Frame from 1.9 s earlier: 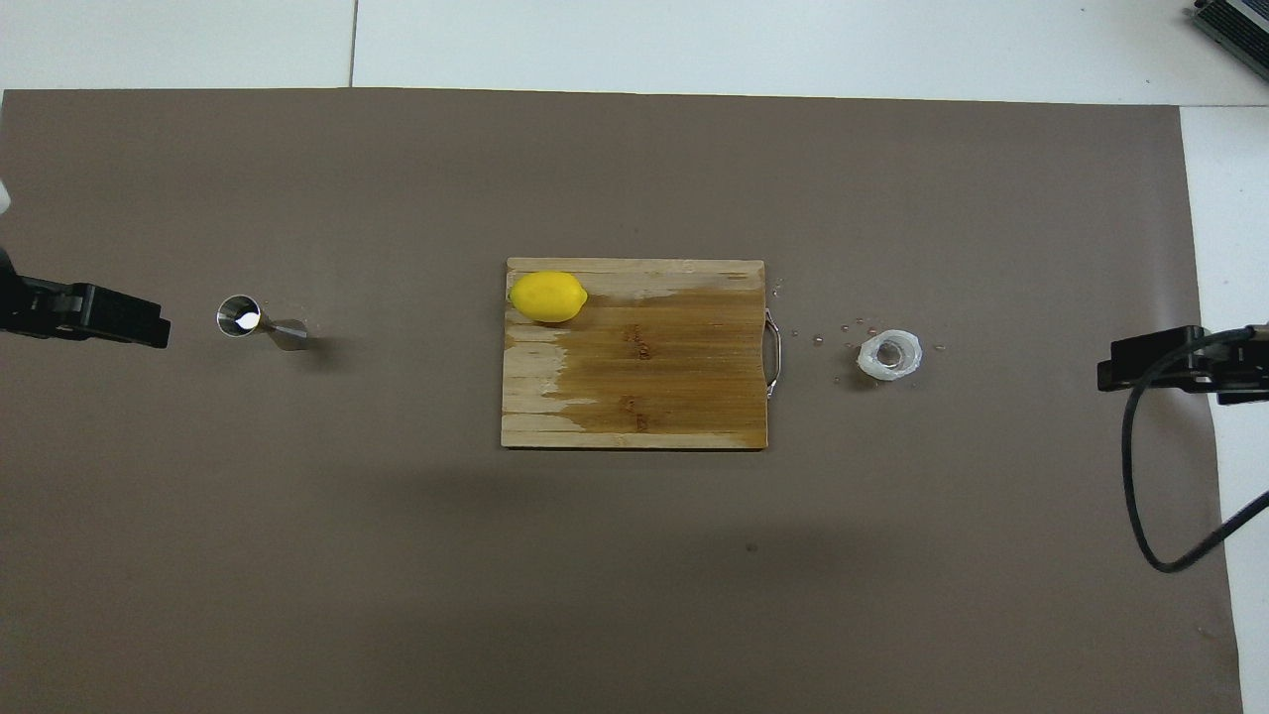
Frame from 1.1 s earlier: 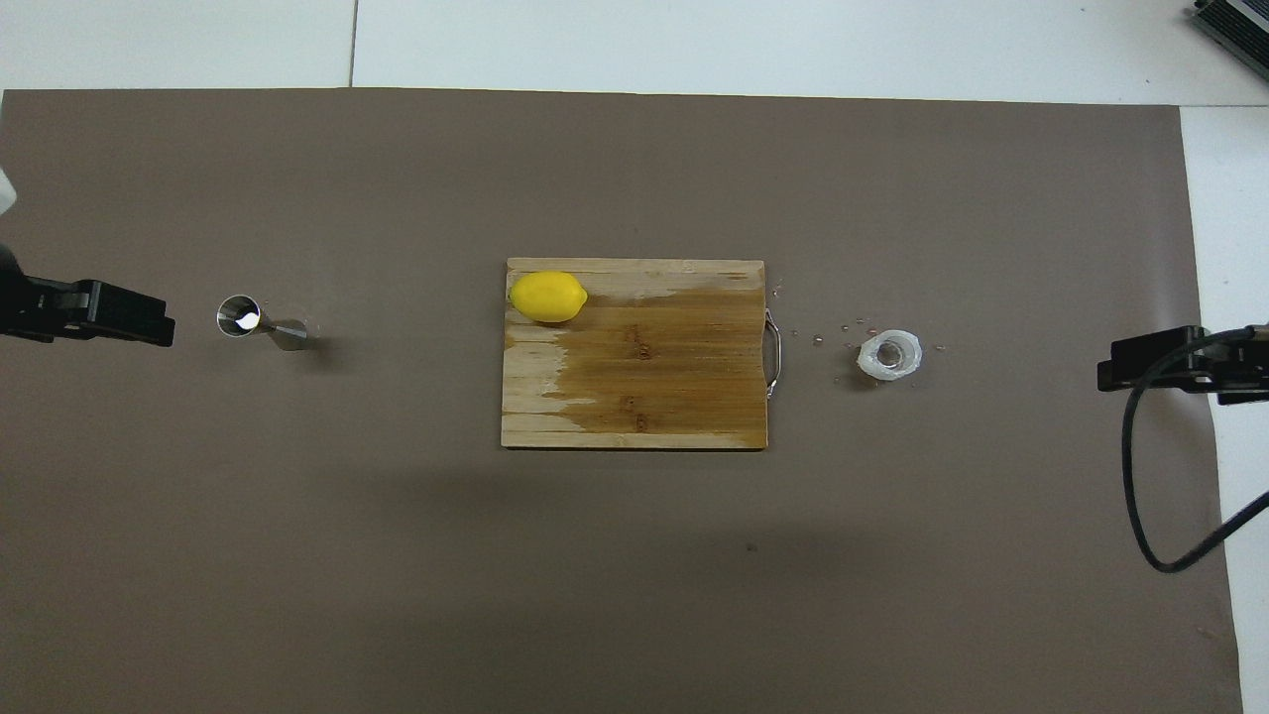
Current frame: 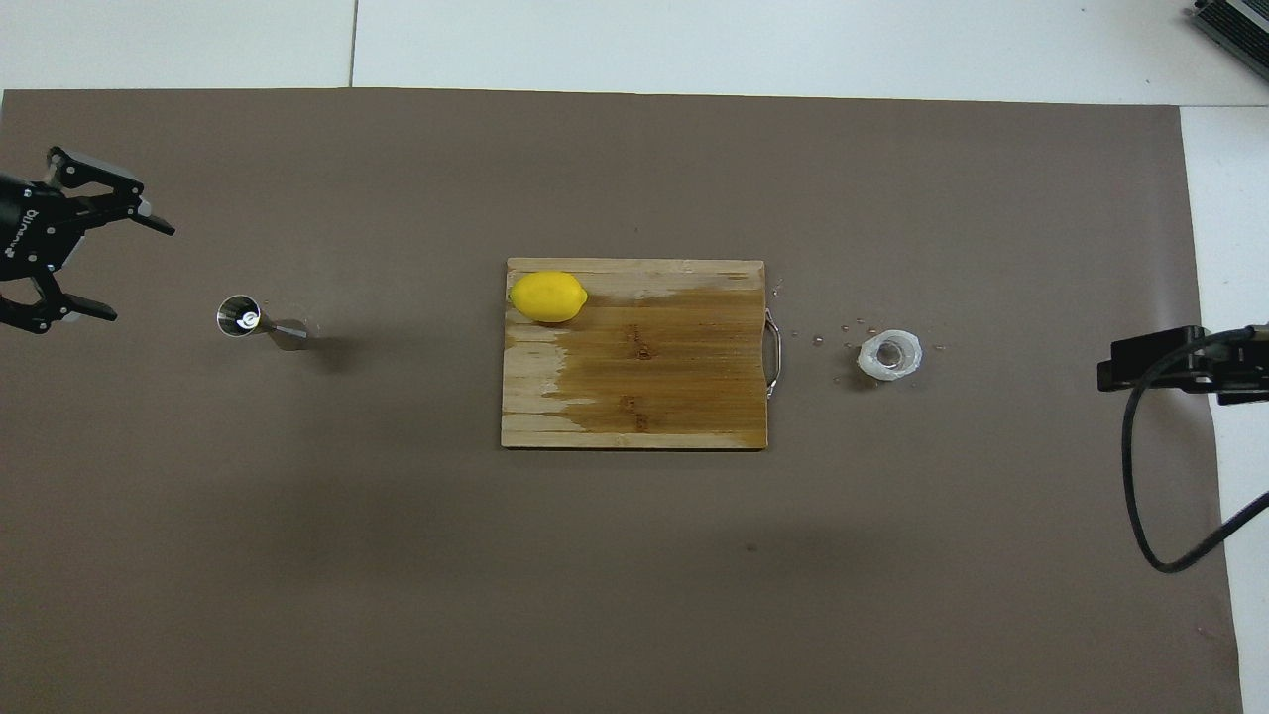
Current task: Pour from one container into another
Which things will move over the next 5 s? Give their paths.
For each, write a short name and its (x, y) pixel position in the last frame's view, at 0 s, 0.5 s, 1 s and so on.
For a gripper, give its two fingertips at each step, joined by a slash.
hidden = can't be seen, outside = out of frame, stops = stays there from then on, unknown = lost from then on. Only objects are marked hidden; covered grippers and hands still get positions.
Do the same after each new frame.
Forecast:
steel jigger: (260, 323) (260, 323) (260, 323) (260, 323) (260, 323) (260, 323) (260, 323) (260, 322) (254, 314) (292, 295) (370, 283)
robot's left gripper: (152, 223)/(102, 305) (110, 207)/(97, 290) (127, 246)/(128, 321) (170, 289)/(176, 361) (218, 299)/(234, 366) (239, 288)/(263, 352) (245, 286)/(271, 349) (259, 287)/(281, 338) (270, 303)/(272, 309) (315, 281)/(317, 288) (431, 269)/(434, 277)

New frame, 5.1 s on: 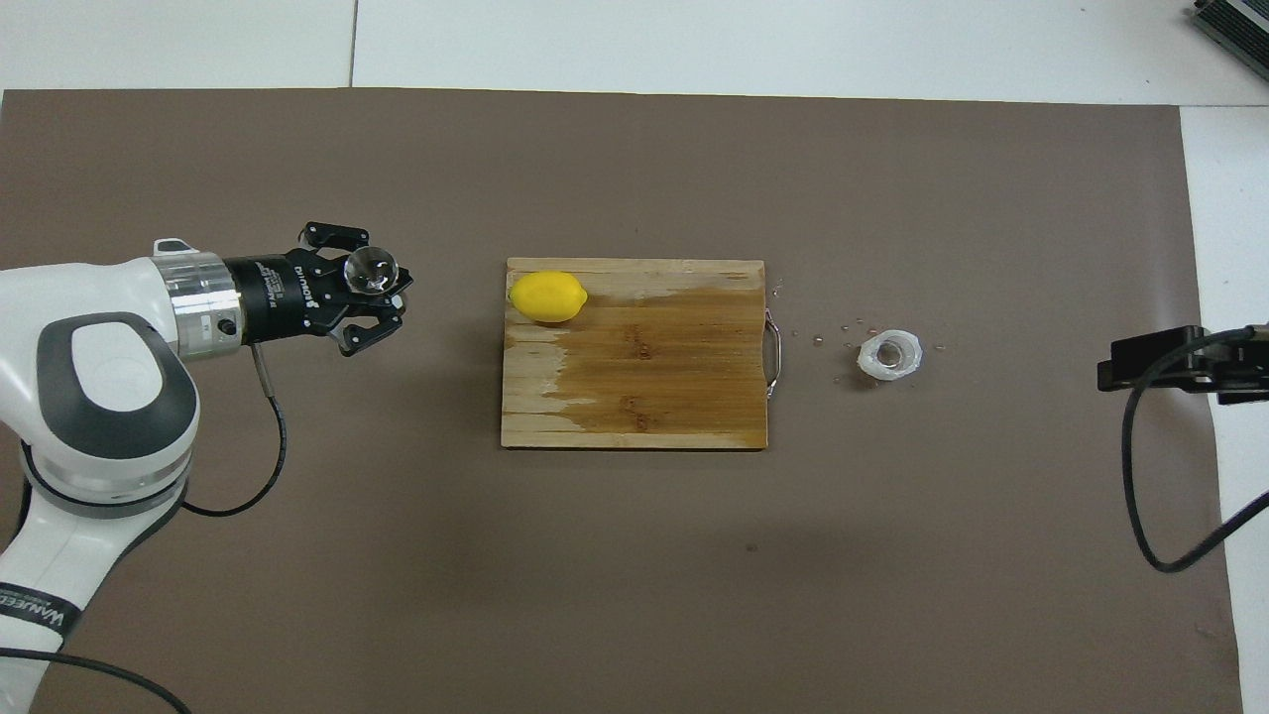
steel jigger: (383, 282) (544, 306) (597, 329) (641, 355) (657, 361) (658, 361) (662, 361) (664, 367) (662, 368) stops
robot's left gripper: (454, 270)/(457, 278) (573, 291)/(576, 299) (624, 309)/(628, 317) (664, 335)/(668, 342) (681, 342)/(685, 348) (684, 341)/(687, 347) (680, 336)/(690, 354) (661, 314)/(698, 380) (661, 294)/(697, 366) (666, 289)/(689, 368) (672, 293)/(677, 374)
robot's right gripper: (1222, 390)/(1108, 377) (1222, 390)/(1108, 377) (1222, 390)/(1108, 377) (1222, 390)/(1108, 377) (1222, 390)/(1108, 377) (1222, 390)/(1108, 378) (1222, 396)/(1108, 384) (1216, 398)/(1105, 407) (1235, 348)/(1165, 425) (1194, 281)/(1174, 384) (1079, 284)/(1078, 371)

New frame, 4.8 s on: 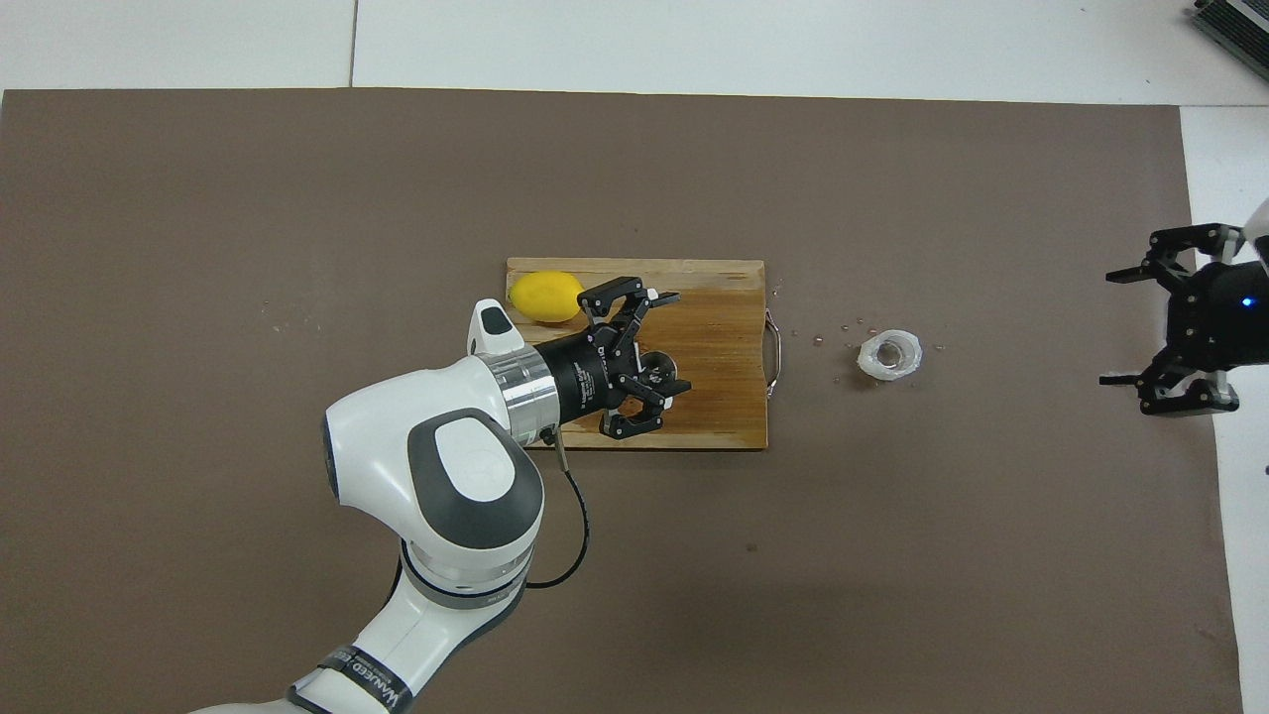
small clear cup: (888, 355) (888, 355) (888, 355) (887, 356) (874, 349) (841, 325) (797, 325) (730, 335) hidden hidden (722, 361)
robot's left gripper: (670, 291)/(682, 372) (660, 297)/(653, 377) (585, 303)/(542, 370) (519, 328)/(443, 360) (364, 387)/(274, 387) (186, 368)/(85, 359) (101, 340)/outside (110, 314)/outside stops
robot's right gripper: (1115, 280)/(1110, 375) (994, 294)/(996, 368) (910, 324)/(920, 392) (882, 329)/(894, 392) (865, 339)/(872, 374) (821, 308)/(822, 346) (775, 313)/(773, 354) (729, 326)/(726, 369) (722, 324)/(722, 368) (715, 328)/(715, 373) (709, 339)/(711, 382)

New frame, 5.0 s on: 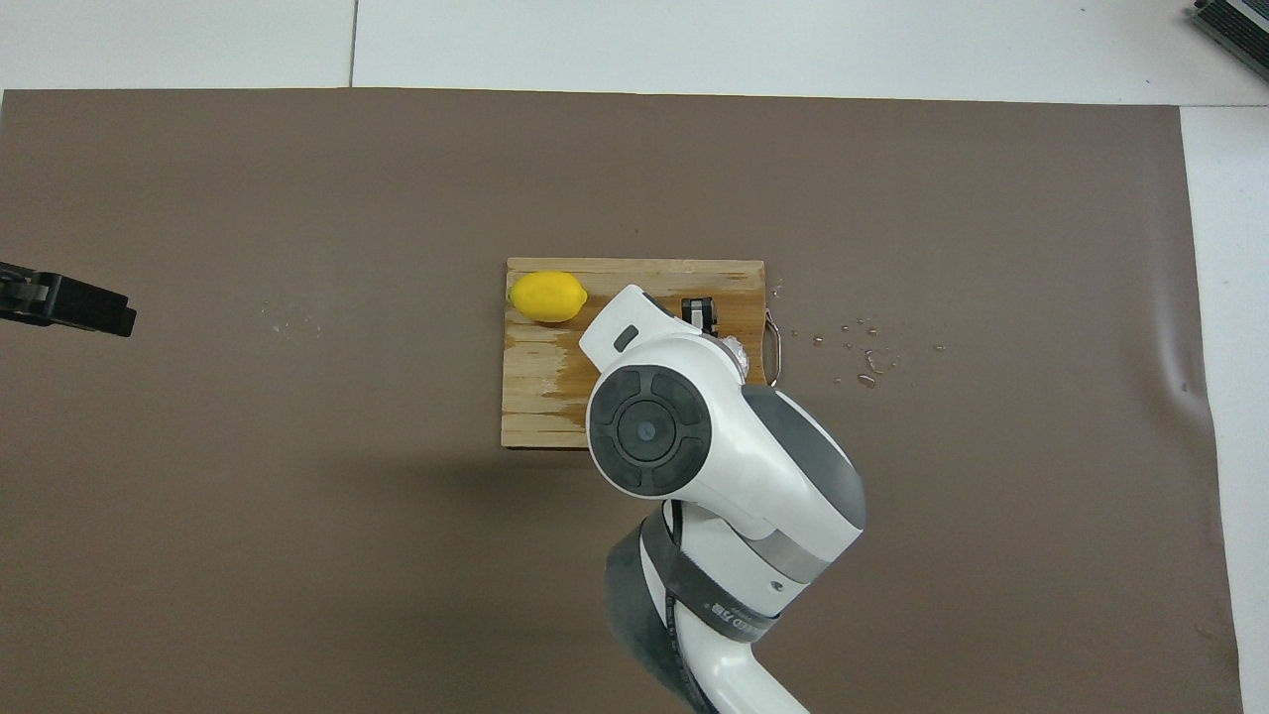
small clear cup: (722, 361) (712, 363) (710, 363) (708, 351) (738, 326) (837, 290) (896, 293) (897, 317) (882, 334) (872, 345) (870, 345)
robot's right gripper: (709, 339)/(711, 382) (702, 342)/(704, 385) (701, 342)/(703, 384) (715, 324)/(712, 367) (733, 307)/(728, 350) (858, 267)/(856, 309) (893, 287)/(892, 326) (882, 297)/(880, 334) (859, 321)/(858, 356) (867, 310)/(865, 377) (887, 293)/(881, 364)

